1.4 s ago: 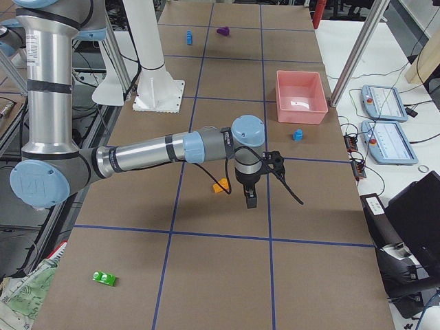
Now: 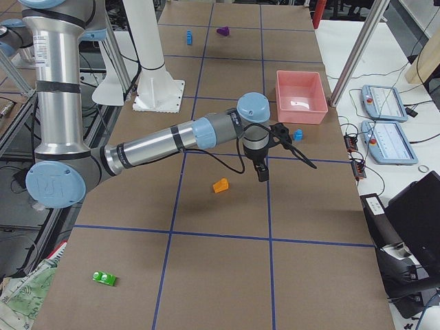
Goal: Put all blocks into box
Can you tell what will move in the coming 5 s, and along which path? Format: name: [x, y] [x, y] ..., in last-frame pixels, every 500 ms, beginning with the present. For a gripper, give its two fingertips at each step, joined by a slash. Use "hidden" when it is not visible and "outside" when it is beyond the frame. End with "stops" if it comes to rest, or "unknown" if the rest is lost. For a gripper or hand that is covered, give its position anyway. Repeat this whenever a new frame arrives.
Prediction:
orange block: [221, 186] [221, 186] [221, 186] [221, 186] [221, 186] [226, 180] [261, 143] [296, 105] [294, 103] [287, 106] [287, 106]
robot's right gripper: [253, 158]/[262, 178] [241, 152]/[252, 169] [231, 167]/[240, 182] [226, 173]/[234, 188] [219, 183]/[223, 190] [232, 176]/[235, 182] [272, 135]/[275, 141] [301, 101]/[304, 106] [306, 92]/[307, 96] [297, 94]/[300, 103] [298, 92]/[303, 103]

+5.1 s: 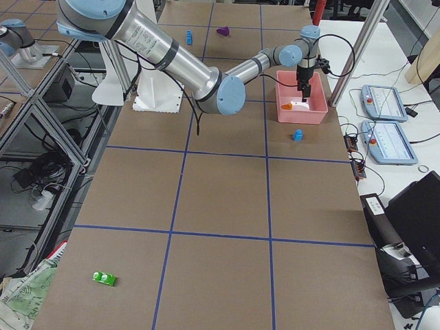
purple block: [223, 31] [223, 31] [223, 31] [223, 31] [223, 31] [225, 31] [227, 30] [231, 31] [246, 33] [267, 45] [288, 58]
robot's left gripper: outside [245, 6]/[239, 10] [236, 16]/[230, 20] [231, 19]/[224, 23] [229, 24]/[222, 29] [227, 28]/[221, 32] [226, 31]/[223, 33] [232, 30]/[231, 32] [248, 32]/[248, 34] [273, 39]/[274, 42] [294, 54]/[297, 57]
robot's right gripper: [299, 92]/[304, 102] [295, 103]/[301, 115] [281, 119]/[287, 133] [264, 130]/[271, 144] [261, 133]/[268, 147] [261, 133]/[268, 148] [261, 133]/[268, 148] [266, 133]/[272, 147] [274, 133]/[280, 148] [284, 141]/[291, 155] [286, 140]/[292, 154]

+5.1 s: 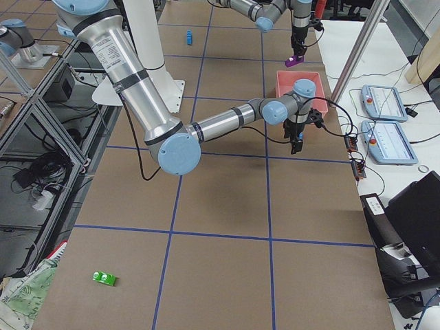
purple block: [294, 61] [291, 69] [289, 77] [287, 86] [287, 87] [287, 87] hidden hidden hidden [287, 87] [287, 87]
small blue block: [298, 135] [298, 135] [298, 135] [298, 135] [298, 135] [298, 135] [303, 128] [312, 118] [321, 107] [315, 99] hidden
robot's left gripper: [295, 58]/[298, 61] [294, 63]/[298, 68] [297, 49]/[300, 57] [294, 28]/[293, 34] [289, 25]/[288, 31] [289, 25]/[287, 31] [288, 25]/[287, 31] [278, 21]/[276, 27] [273, 20]/[272, 26] stops
robot's right gripper: [286, 139]/[293, 153] [293, 130]/[299, 144] [298, 125]/[304, 139] [300, 122]/[304, 136] [297, 126]/[301, 139] [296, 132]/[299, 140] [298, 134]/[299, 139] [313, 128]/[314, 133] [320, 104]/[319, 110] [314, 97]/[314, 101] [315, 95]/[314, 105]

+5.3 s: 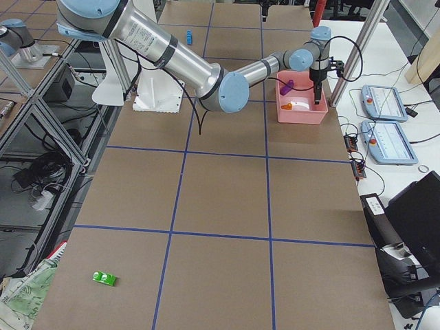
long blue block: [189, 38] [189, 38] [189, 38] [189, 38] [189, 38] [189, 38] [189, 38] [188, 38] [194, 37] [203, 34] [212, 32]
robot's left gripper: [265, 17]/[263, 22] [250, 14]/[247, 19] [227, 22]/[222, 27] [208, 28]/[200, 34] [197, 30]/[187, 35] [191, 32]/[181, 36] [191, 34]/[182, 37] [190, 37]/[182, 40] [189, 38]/[185, 40] [194, 36]/[191, 37] [211, 33]/[209, 34]
robot's right gripper: [316, 93]/[316, 105] [304, 105]/[307, 118] [276, 124]/[279, 139] [259, 132]/[262, 148] [257, 134]/[260, 150] stops

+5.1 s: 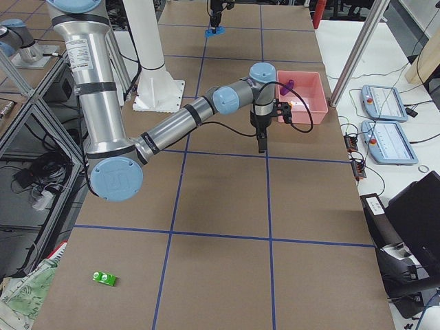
long blue block: [214, 32] [245, 40] [275, 48] [293, 59] [295, 74] [297, 89] [298, 95] stops
robot's left gripper: [217, 33]/[216, 34] [246, 35]/[245, 37] [277, 45]/[278, 47] [302, 60]/[303, 62] [302, 64]/[305, 69] [296, 61]/[300, 68] [283, 52]/[283, 58] [267, 40]/[264, 46] [257, 25]/[251, 31] [256, 21]/[249, 26] [256, 20]/[249, 26]
robot's right gripper: [259, 136]/[262, 152] [259, 136]/[262, 152] [258, 136]/[262, 152] [258, 134]/[262, 151] [257, 133]/[261, 149] [255, 140]/[258, 158] [228, 165]/[232, 185] [195, 190]/[198, 212] [166, 216]/[165, 240] [132, 237]/[126, 262] [107, 257]/[98, 283]

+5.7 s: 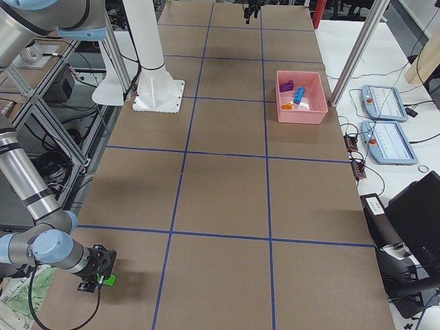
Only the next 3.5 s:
green block: [104, 278] [104, 278] [104, 278] [104, 278] [105, 278] [121, 276] [152, 271] [212, 260]
robot's right gripper: [107, 264]/[100, 285] [110, 269]/[106, 282] [113, 270]/[109, 283] [113, 272]/[110, 281] [114, 272]/[111, 280] [124, 269]/[122, 278] [158, 267]/[157, 276] [218, 257]/[218, 266]

